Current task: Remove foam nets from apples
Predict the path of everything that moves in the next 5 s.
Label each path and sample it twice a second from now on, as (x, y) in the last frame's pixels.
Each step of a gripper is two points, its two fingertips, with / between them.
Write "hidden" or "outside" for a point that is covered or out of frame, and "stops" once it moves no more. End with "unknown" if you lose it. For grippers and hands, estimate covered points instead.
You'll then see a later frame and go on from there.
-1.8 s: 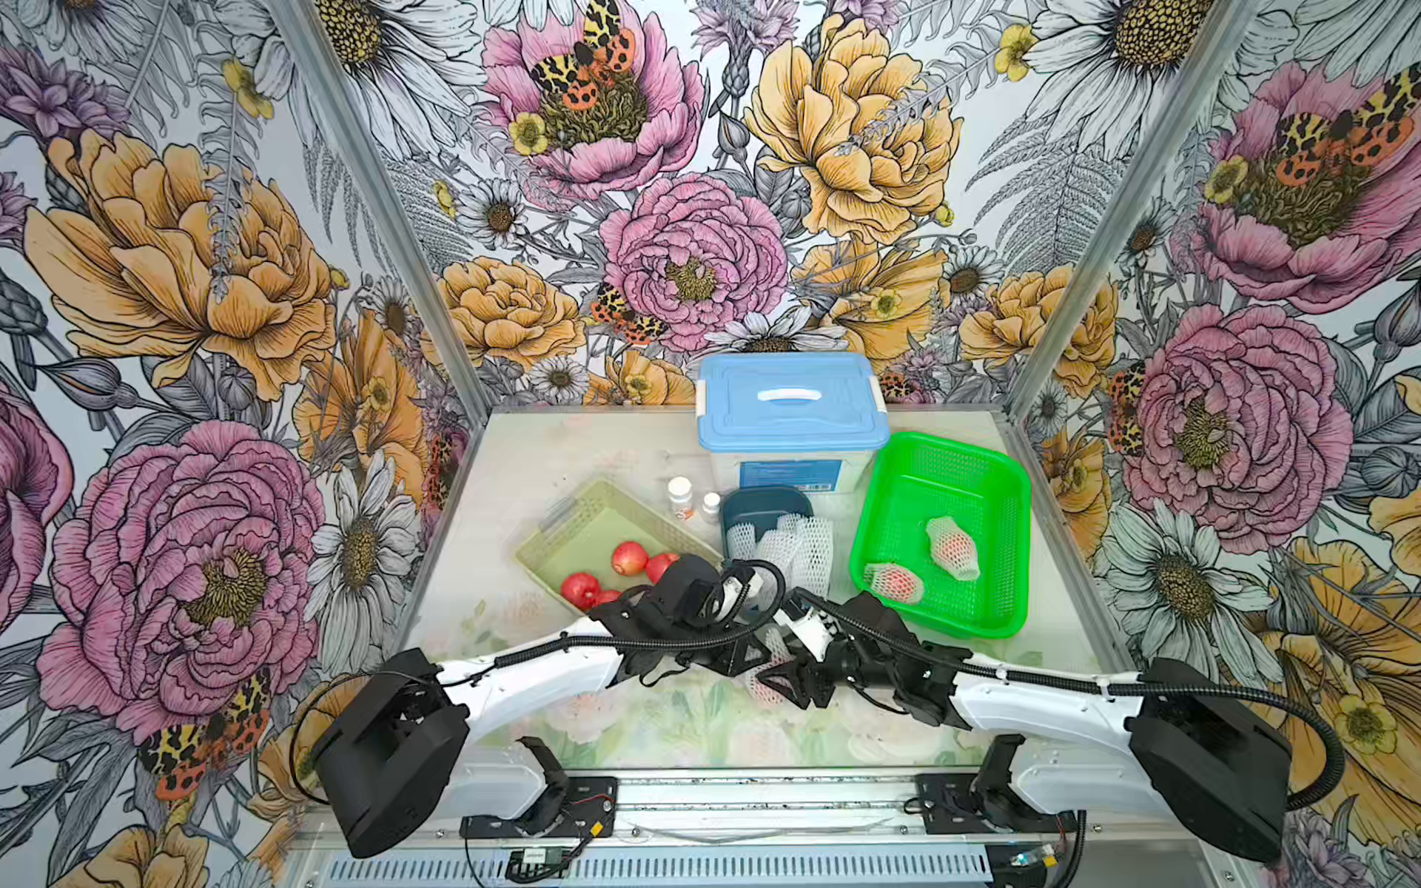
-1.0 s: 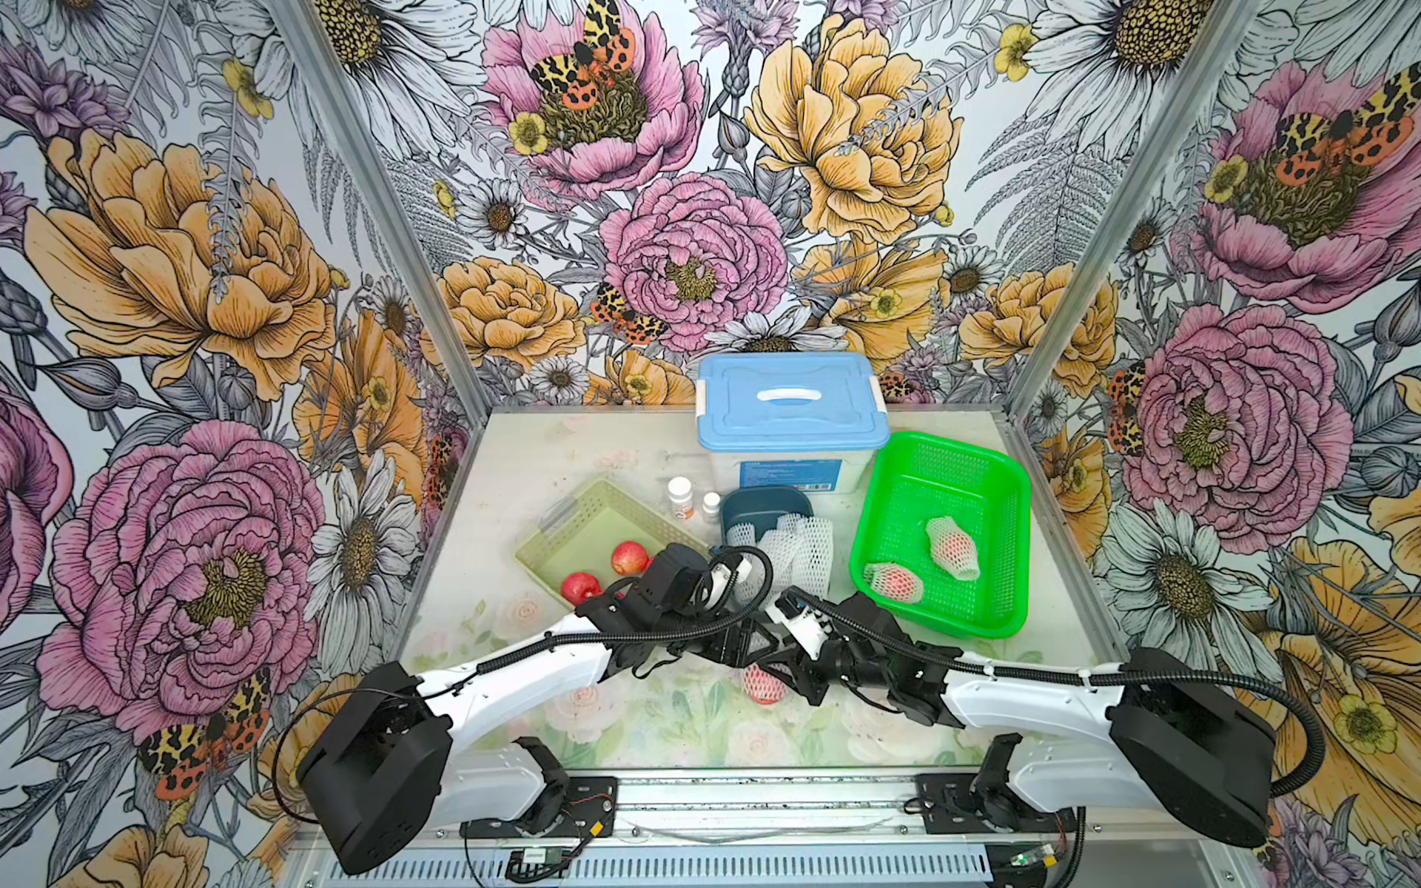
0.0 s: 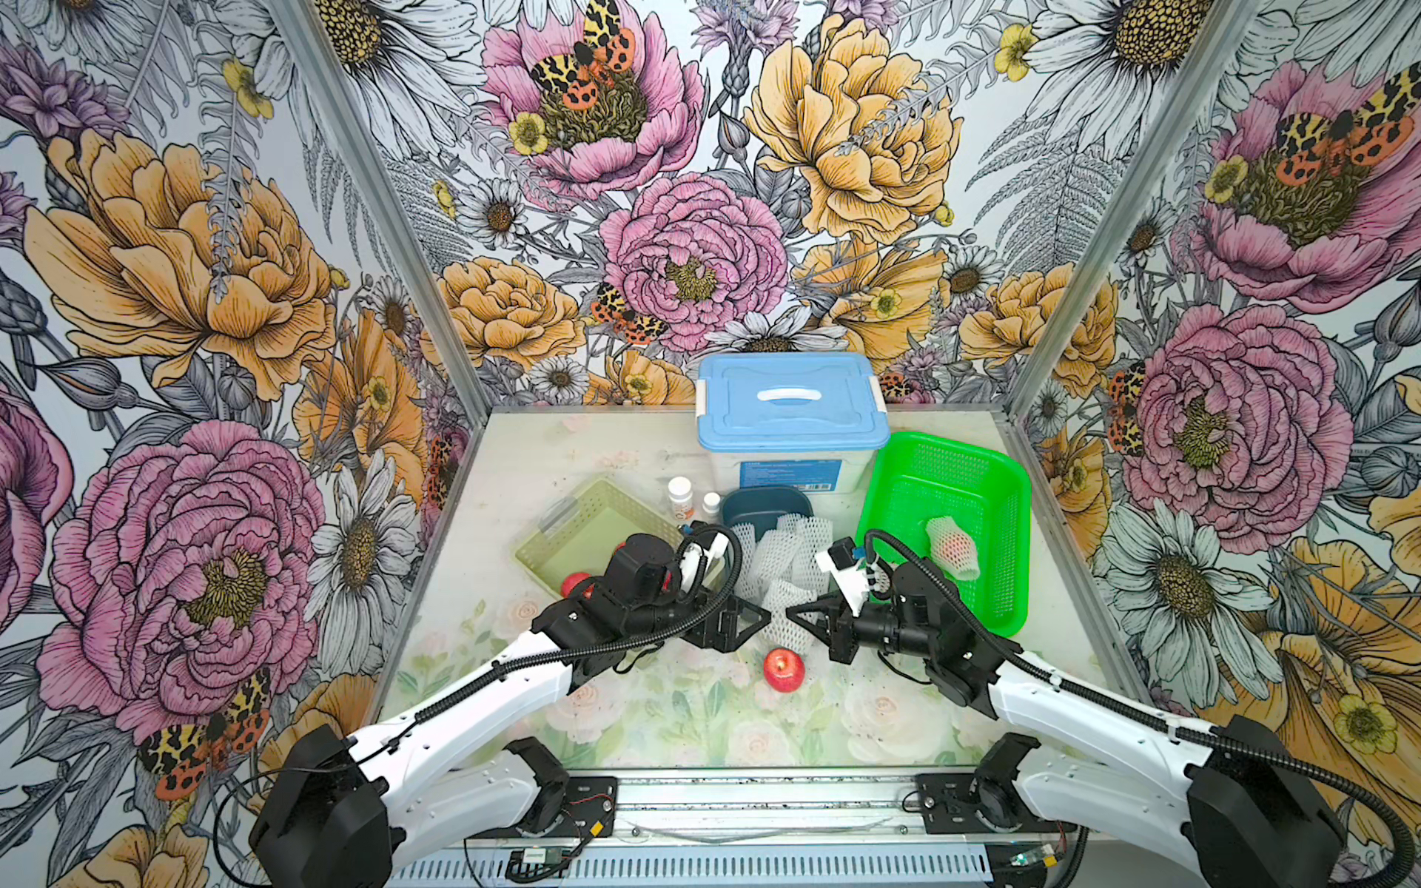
red apple: (784, 668) (784, 668) (784, 668) (784, 668) (784, 668) (784, 668) hidden hidden (644, 595) (642, 608) (638, 629)
white foam net: (788, 613) (757, 539) (755, 527) (752, 514) stops
robot's left gripper: (728, 603)/(768, 618) (668, 552)/(712, 556) (647, 556)/(690, 556) (666, 562)/(707, 563) (673, 562)/(716, 564) (667, 554)/(710, 556) (660, 551)/(704, 552) (639, 542)/(684, 539) (553, 547)/(603, 525) (538, 551)/(592, 528) (566, 542)/(618, 525)
robot's right gripper: (787, 612)/(788, 611) (757, 534)/(757, 533) (765, 543)/(798, 535) (765, 523)/(814, 507) (765, 622)/(811, 589) (756, 669)/(804, 638) (754, 674)/(795, 649) (746, 672)/(773, 651) (643, 589)/(666, 567) (614, 605)/(643, 579) (676, 530)/(717, 505)

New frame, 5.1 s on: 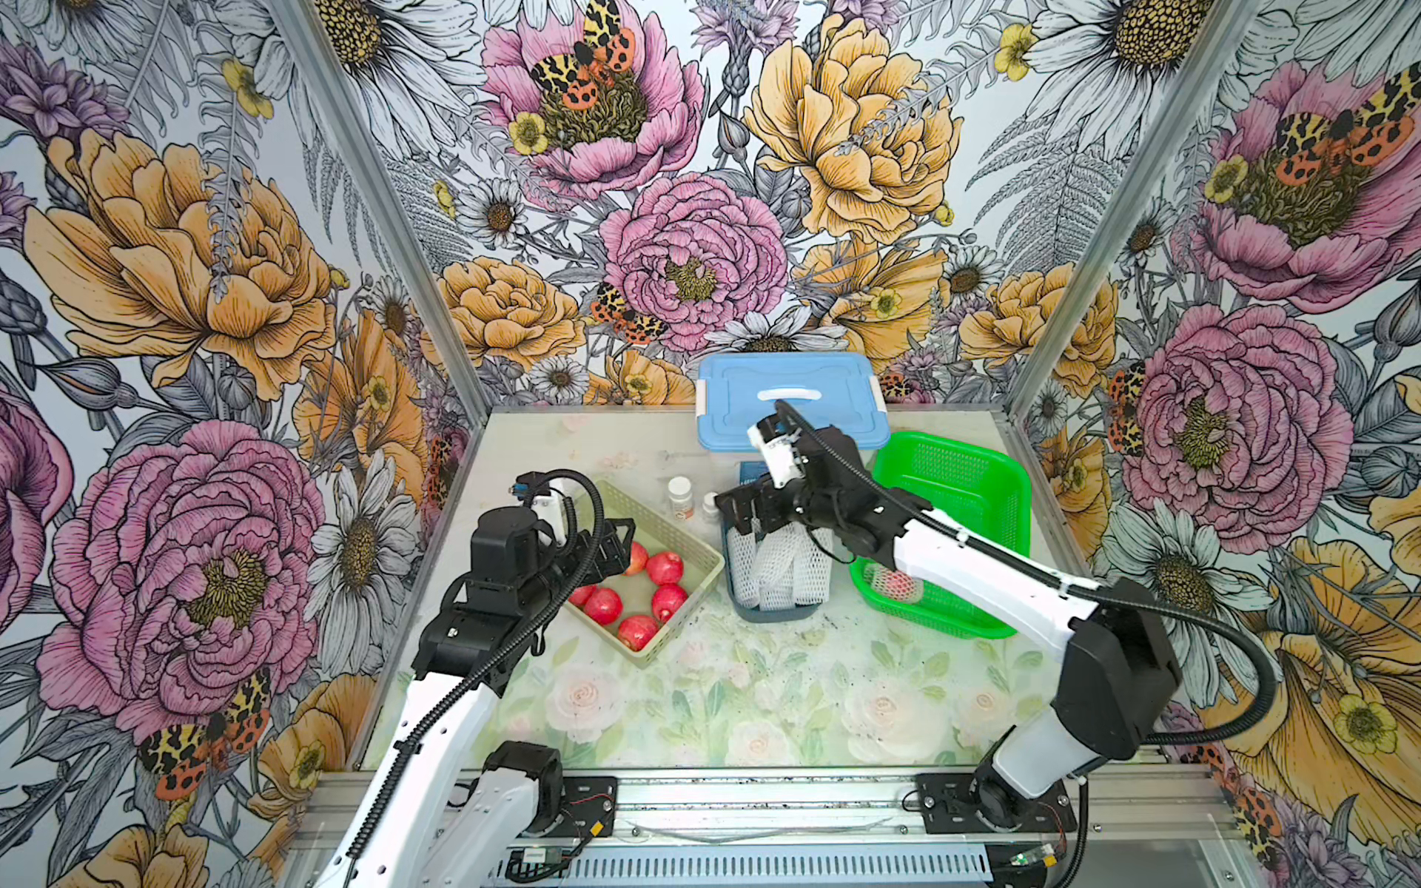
red apple: hidden hidden (952, 548) (950, 552) (948, 554) (945, 541) (904, 525) (823, 578) (787, 660) (794, 673) (794, 679)
white foam net: (952, 548) (952, 548) (952, 548) (950, 551) (947, 552) (942, 539) (901, 522) (820, 574) (782, 657) (791, 668) (792, 675)
robot's left gripper: (579, 539)/(632, 525) (638, 530)/(691, 529) (637, 523)/(690, 524) (639, 524)/(692, 525) (643, 524)/(695, 525) (643, 523)/(695, 525) (647, 520)/(698, 522) (647, 518)/(697, 518) (710, 616)/(756, 623) (725, 656)/(774, 654) (742, 656)/(785, 648)
robot's right gripper: (717, 500)/(762, 481) (929, 501)/(984, 519) (942, 540)/(998, 558) (942, 539)/(993, 552) (926, 541)/(978, 554) (931, 542)/(969, 550) (901, 510)/(930, 509) (806, 584)/(828, 567) (788, 678)/(810, 655) (780, 685)/(808, 655) (782, 692)/(807, 665)

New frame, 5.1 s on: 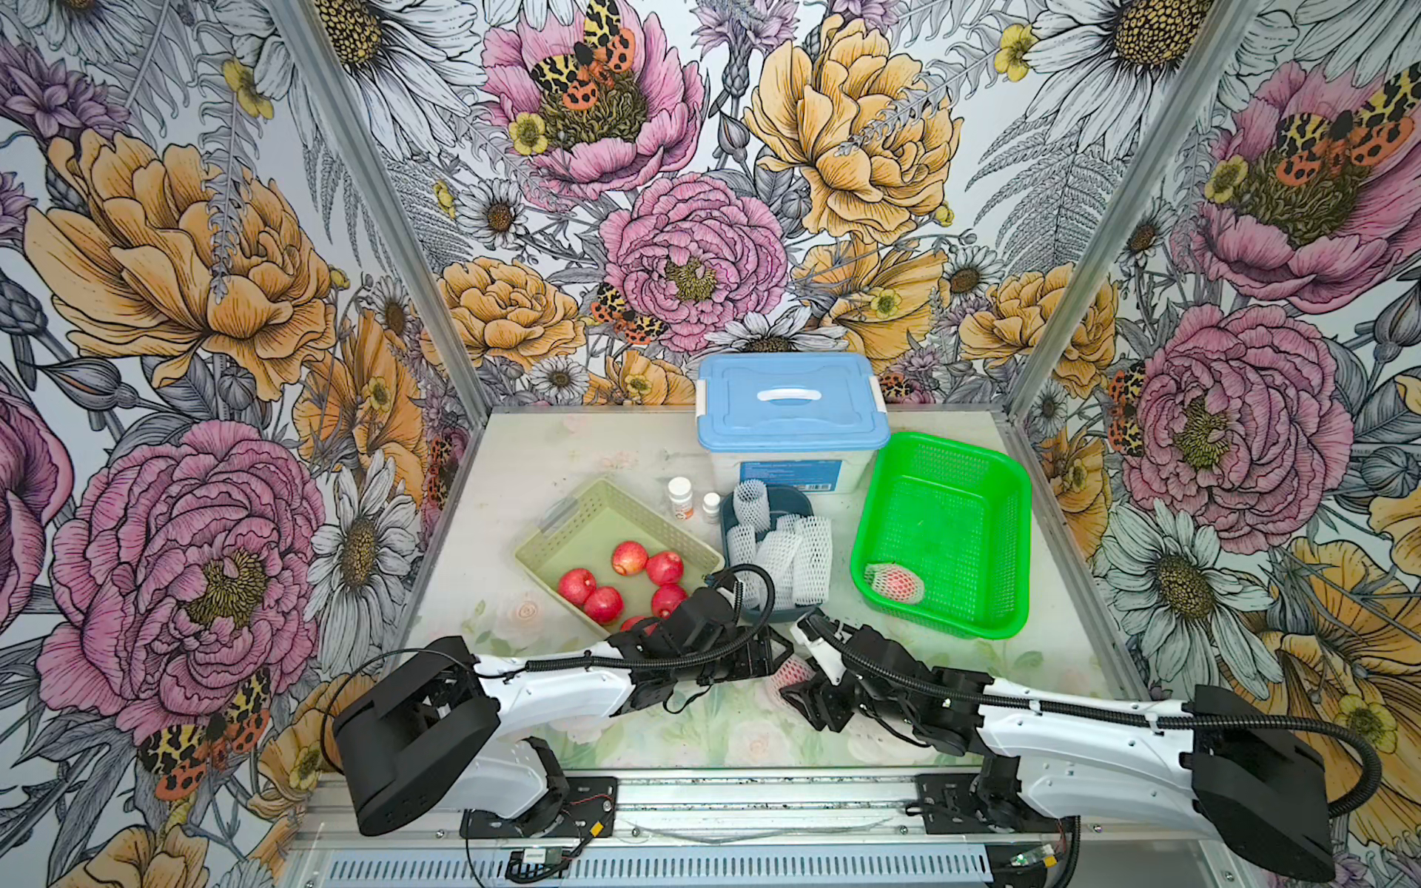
red apple: (795, 679) (791, 675) (795, 657) (788, 662) (783, 667) (780, 661) (778, 651) (774, 643) (773, 640) (774, 631) (774, 623)
white foam net: (793, 675) (788, 670) (793, 650) (786, 654) (782, 653) (782, 645) (782, 634) (781, 622) stops
robot's left gripper: (754, 656)/(791, 649) (780, 654)/(780, 654) (785, 639)/(786, 639) (775, 646)/(777, 646) (731, 621)/(776, 631) (729, 642)/(771, 659) (762, 629)/(803, 654) (766, 626)/(795, 646) (769, 630)/(793, 648) (768, 632)/(793, 650) (755, 621)/(793, 647)
robot's right gripper: (783, 692)/(807, 665) (773, 690)/(804, 656) (765, 669)/(799, 629) (759, 670)/(783, 641) (758, 665)/(778, 642) (800, 611)/(818, 603) (773, 614)/(789, 606) (774, 609)/(797, 599) (767, 607)/(787, 597) (771, 597)/(787, 589) (778, 590)/(778, 590)

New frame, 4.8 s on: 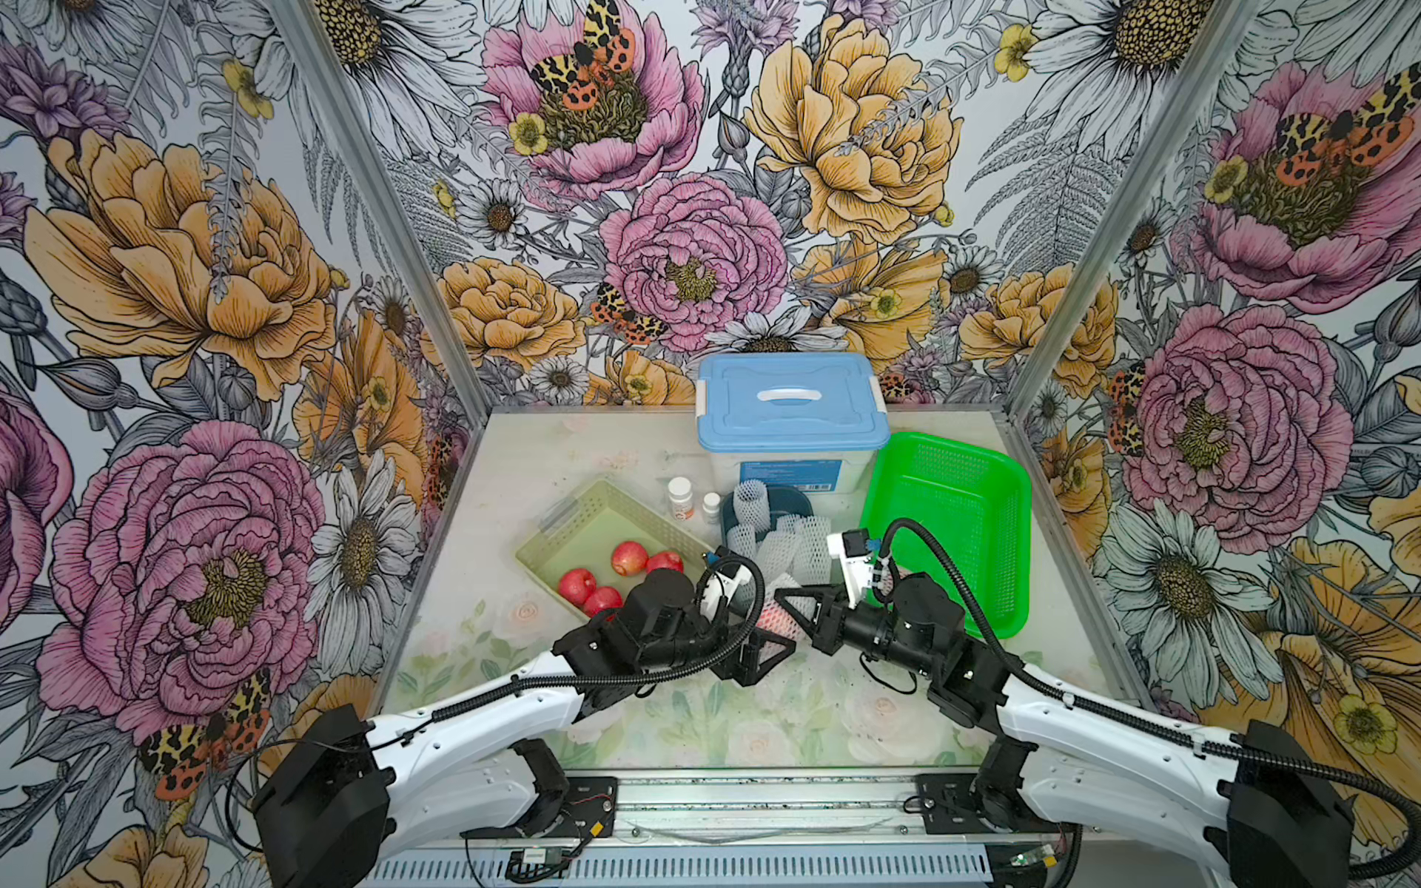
white foam net: (779, 613) (777, 610) (774, 608) (773, 606) (773, 606) (791, 619) (806, 627) (810, 623) (806, 619) (804, 624) (793, 628)
robot's left gripper: (756, 621)/(793, 647) (758, 621)/(791, 645) (762, 622)/(784, 638) (760, 626)/(782, 641) (757, 627)/(779, 642) (753, 621)/(788, 646) (783, 637)/(815, 670) (779, 621)/(820, 662) (779, 620)/(818, 666) (786, 627)/(814, 663) (778, 615)/(805, 650)
robot's right gripper: (776, 594)/(778, 593) (770, 588)/(771, 587) (762, 591)/(771, 585) (750, 597)/(762, 589) (750, 597)/(760, 591) (789, 609)/(790, 609) (815, 616)/(816, 616) (811, 606)/(811, 606) (804, 601)/(804, 602) (788, 593)/(793, 599) (769, 610)/(781, 609)

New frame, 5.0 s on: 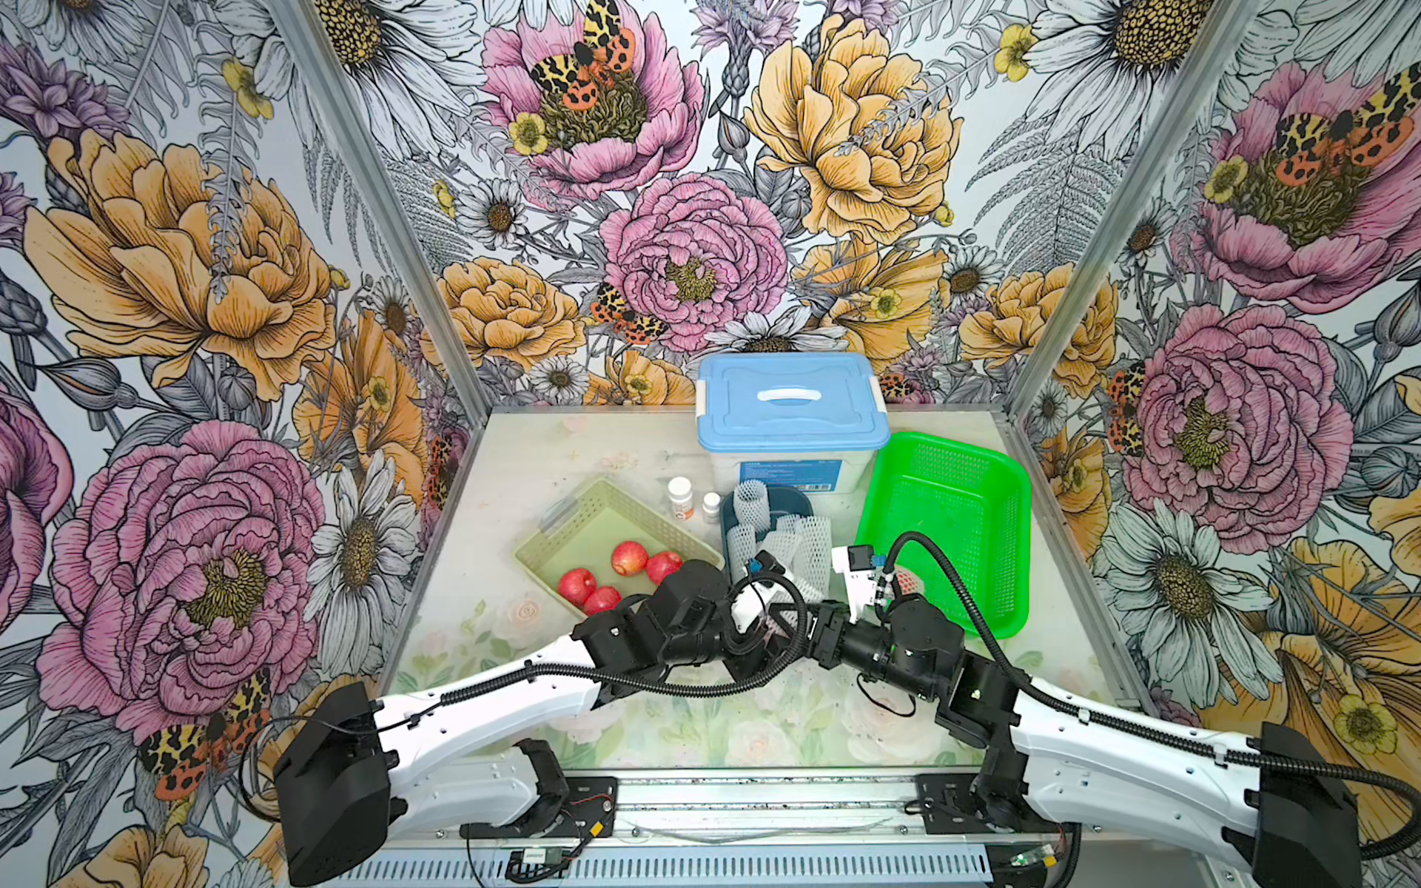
red apple: (782, 635) (811, 616) (829, 601) (837, 590) (844, 580) (843, 579) (841, 579) (840, 578) (836, 578) (826, 580) (812, 580)
white foam net: (793, 628) (825, 605) (845, 589) (852, 580) (859, 571) (858, 568) (857, 568) (857, 567) (854, 567) (844, 569) (834, 567)
robot's left gripper: (777, 614)/(804, 649) (772, 610)/(807, 657) (743, 581)/(771, 595) (808, 587)/(813, 586) (812, 592)/(815, 593) (823, 595)/(827, 596) (818, 589)/(822, 591) stops
robot's right gripper: (770, 611)/(781, 609) (783, 611)/(784, 611) (857, 571)/(857, 572) (848, 561)/(848, 561) (869, 550)/(869, 551) (859, 550)/(859, 551) (865, 546)/(865, 547) (864, 547)/(864, 548) (857, 549)/(856, 550) (846, 552)/(845, 553) (830, 553)/(830, 553)

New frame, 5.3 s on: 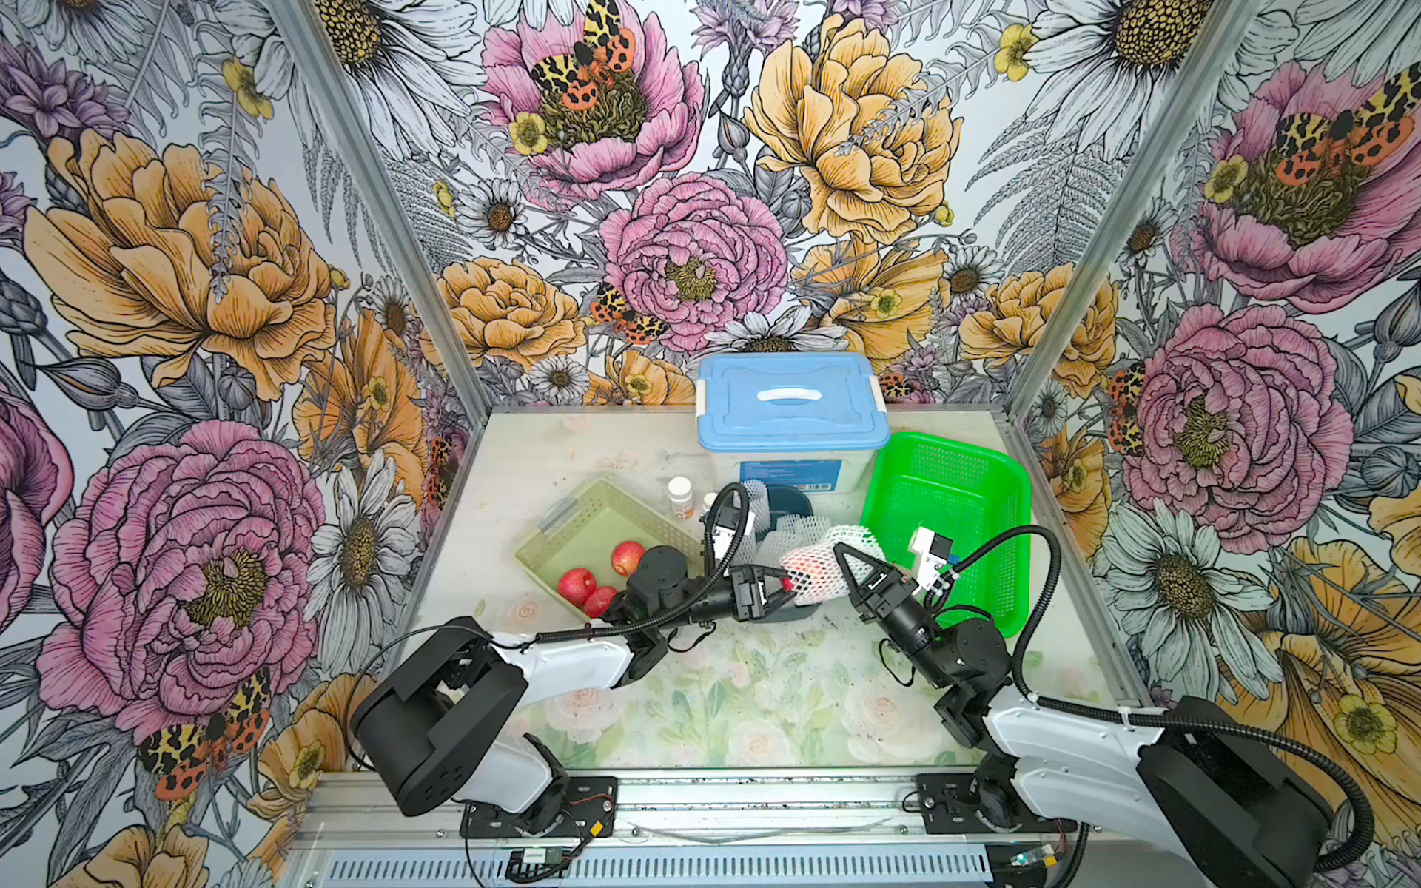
red apple: (804, 577) (727, 573) (586, 564) hidden hidden (597, 537) stops
white foam net: (830, 564) (834, 541) (784, 537) (780, 550) (777, 557) (777, 555) (777, 555) (773, 547) (767, 529) stops
robot's left gripper: (799, 581)/(808, 582) (714, 569)/(729, 566) (592, 575)/(616, 554) (579, 559)/(615, 530) (698, 535)/(739, 532) (746, 546)/(770, 547) (761, 550)/(774, 551) (759, 557)/(759, 557) (739, 541)/(757, 541) (727, 531)/(765, 535) (718, 518)/(760, 523)
robot's right gripper: (839, 545)/(839, 546) (844, 517)/(844, 517) (785, 516)/(786, 516) (754, 518)/(770, 521) (756, 502)/(800, 509) (758, 501)/(797, 512) (754, 500)/(790, 512) (770, 479)/(800, 496) (813, 459)/(839, 479) (881, 467)/(916, 488) (891, 535)/(940, 555)

